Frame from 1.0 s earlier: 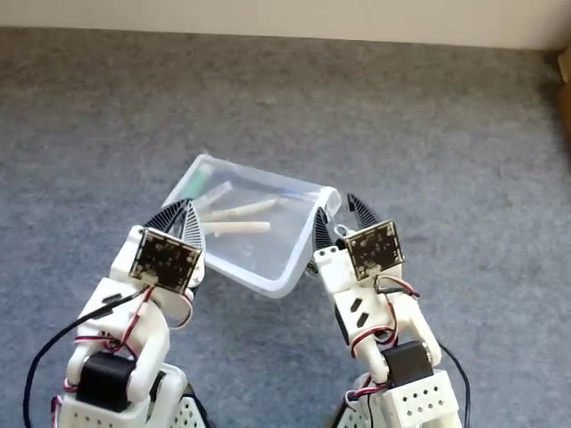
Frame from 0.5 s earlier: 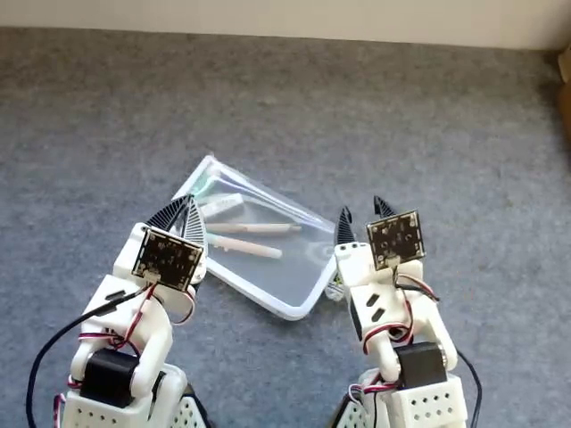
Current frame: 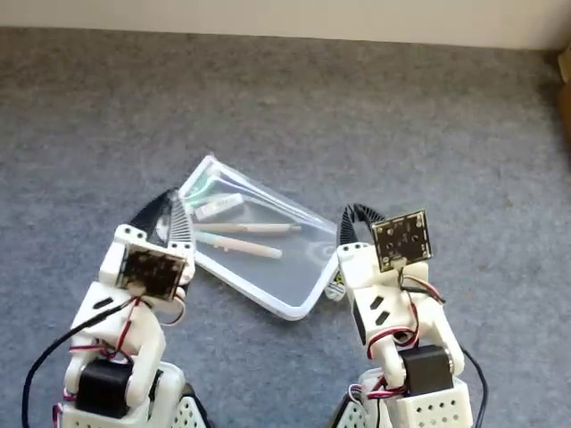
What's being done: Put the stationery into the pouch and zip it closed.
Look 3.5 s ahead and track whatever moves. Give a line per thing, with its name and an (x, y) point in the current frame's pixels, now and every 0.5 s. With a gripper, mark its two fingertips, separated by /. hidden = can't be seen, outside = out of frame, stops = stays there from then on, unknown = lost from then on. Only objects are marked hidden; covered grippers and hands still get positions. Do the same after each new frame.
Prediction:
left gripper: (172, 188)/(177, 190) (161, 208)/(164, 210) (159, 246)/(163, 248) (162, 272)/(165, 274) (163, 286)/(167, 288) stops
right gripper: (348, 205)/(354, 203) (356, 229)/(360, 227) (368, 264)/(372, 263) (369, 279)/(373, 278) (372, 281)/(377, 281) stops

